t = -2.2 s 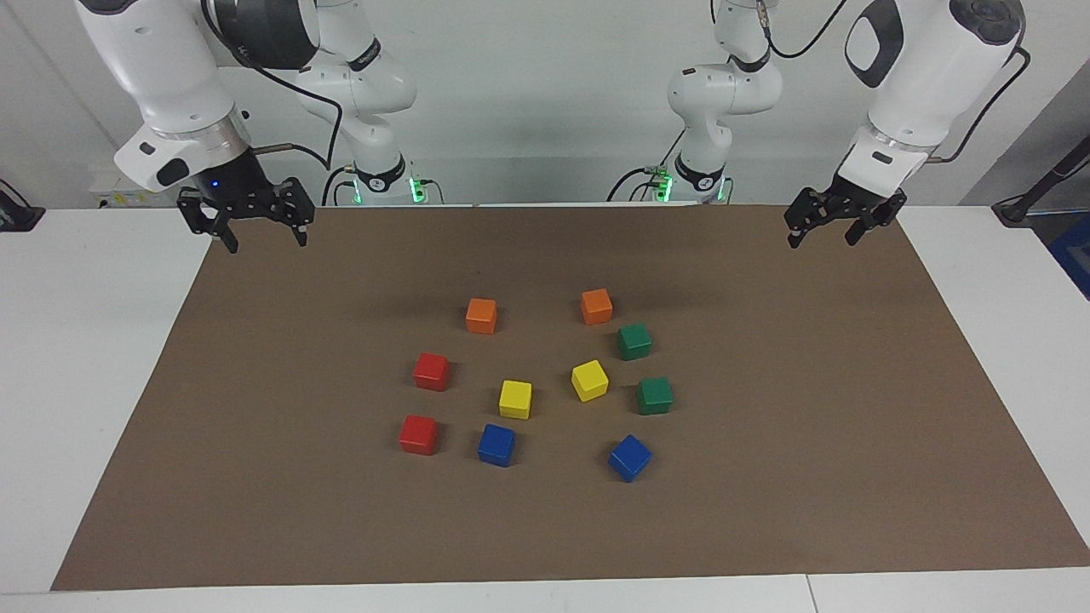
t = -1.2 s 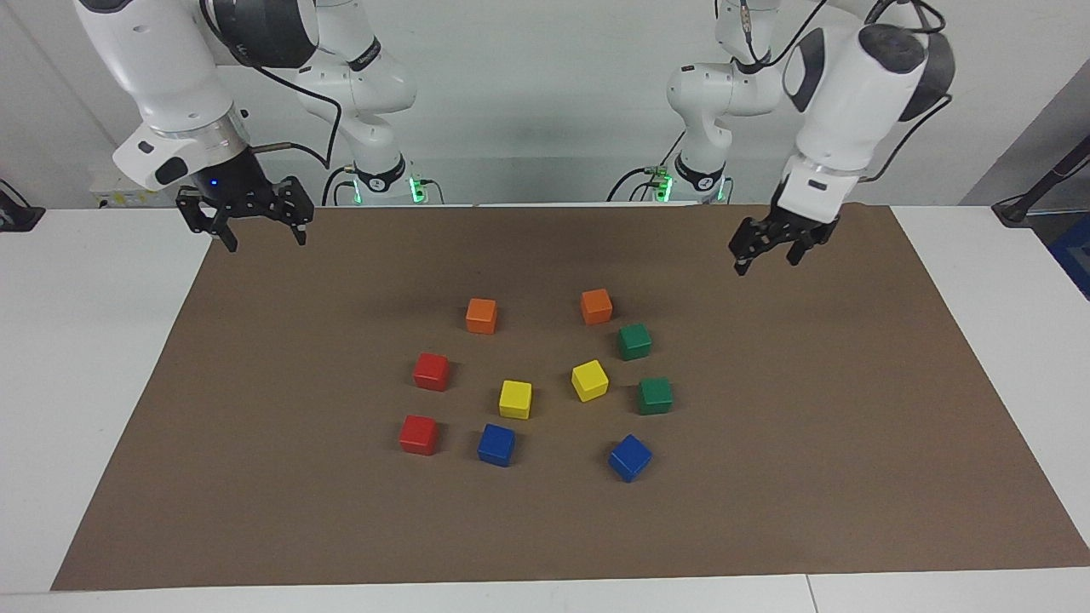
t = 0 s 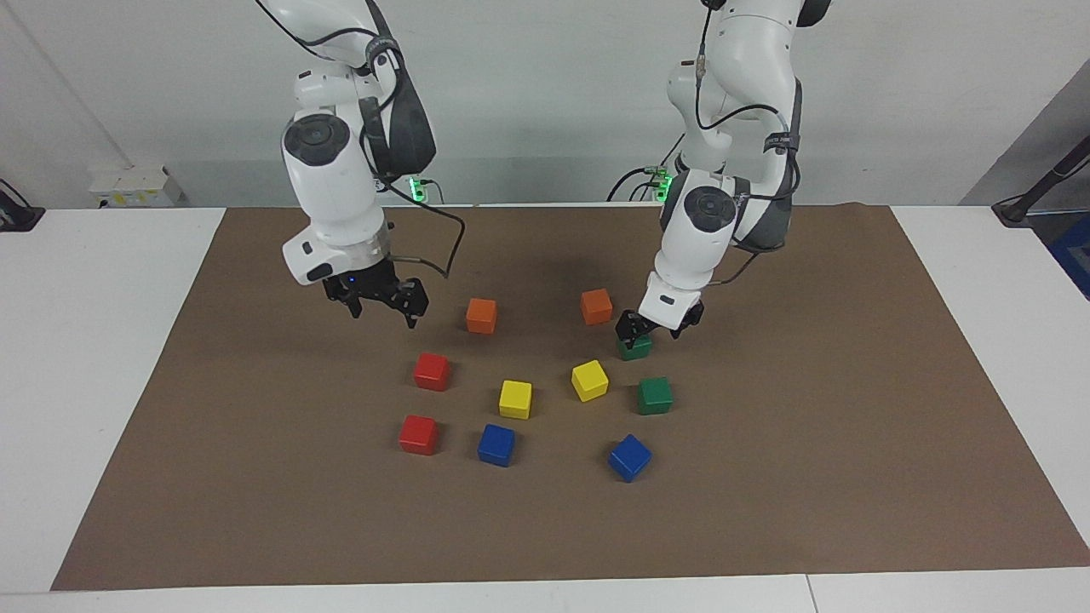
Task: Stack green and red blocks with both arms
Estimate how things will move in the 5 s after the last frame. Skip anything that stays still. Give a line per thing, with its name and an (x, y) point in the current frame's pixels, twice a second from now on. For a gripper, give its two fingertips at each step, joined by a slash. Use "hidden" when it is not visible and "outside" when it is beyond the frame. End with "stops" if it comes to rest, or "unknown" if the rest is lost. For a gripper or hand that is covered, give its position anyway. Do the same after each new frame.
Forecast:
red cube: (431, 371) (431, 371) (431, 371) (428, 371) (427, 371) (348, 375) (301, 384) stops
green cube: (634, 341) (634, 341) (642, 343) (754, 353) (787, 363) (798, 364) stops
robot's left gripper: (625, 350)/(666, 340) (616, 353)/(656, 341) (630, 352)/(653, 344) (754, 358)/(780, 355) (771, 367)/(797, 366) (791, 365)/(817, 364) (784, 366)/(808, 363) (785, 373)/(824, 365) (688, 392)/(728, 376) (649, 397)/(691, 382) (635, 399)/(676, 386)
robot's right gripper: (379, 340)/(427, 351) (393, 364)/(439, 375) (403, 368)/(448, 379) (408, 371)/(446, 380) (415, 374)/(441, 379) (313, 381)/(342, 381) (289, 389)/(317, 389) (286, 391)/(322, 390) (280, 384)/(334, 382) (358, 400)/(410, 406) (386, 429)/(437, 437)

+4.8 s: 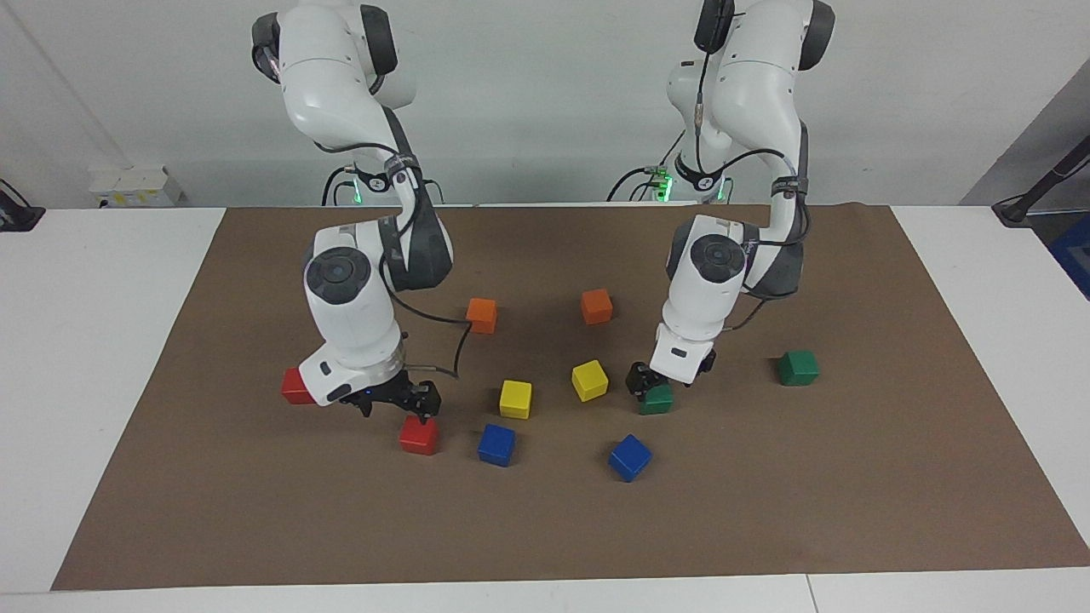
red cube: (417, 434) (417, 434) (417, 434) (413, 434) (361, 411) (288, 375) stops
green cube: (654, 395) (668, 392) (725, 381) (801, 366) (813, 360) stops
robot's left gripper: (641, 400)/(682, 386) (640, 401)/(668, 390) (698, 385)/(723, 375) (793, 362)/(821, 358) (797, 357)/(824, 354) (796, 347)/(823, 344) (796, 351)/(823, 348) (787, 346)/(822, 343) (785, 345)/(830, 341) (804, 293)/(854, 289) (801, 266)/(851, 261)
robot's right gripper: (378, 421)/(429, 429) (388, 433)/(439, 440) (394, 437)/(442, 444) (402, 441)/(429, 445) (329, 409)/(360, 409) (282, 386)/(312, 386) (279, 389)/(308, 390) (279, 388)/(308, 389) (262, 384)/(313, 385) (249, 360)/(306, 360) (236, 264)/(301, 262)

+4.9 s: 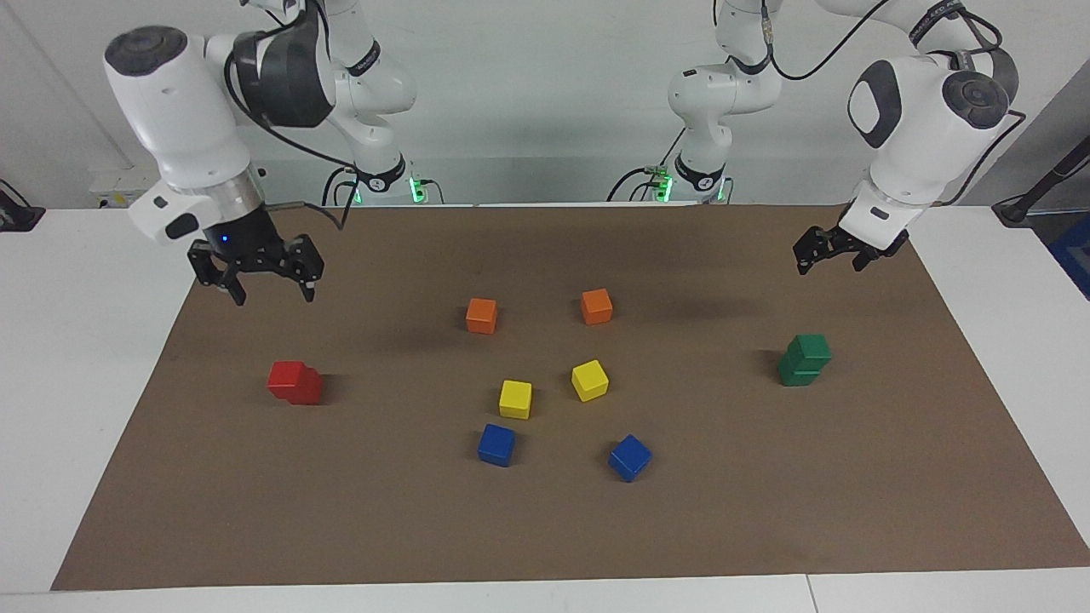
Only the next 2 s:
robot's right gripper: (238, 272)/(303, 269) (236, 249)/(302, 245) (227, 255)/(292, 251) stops

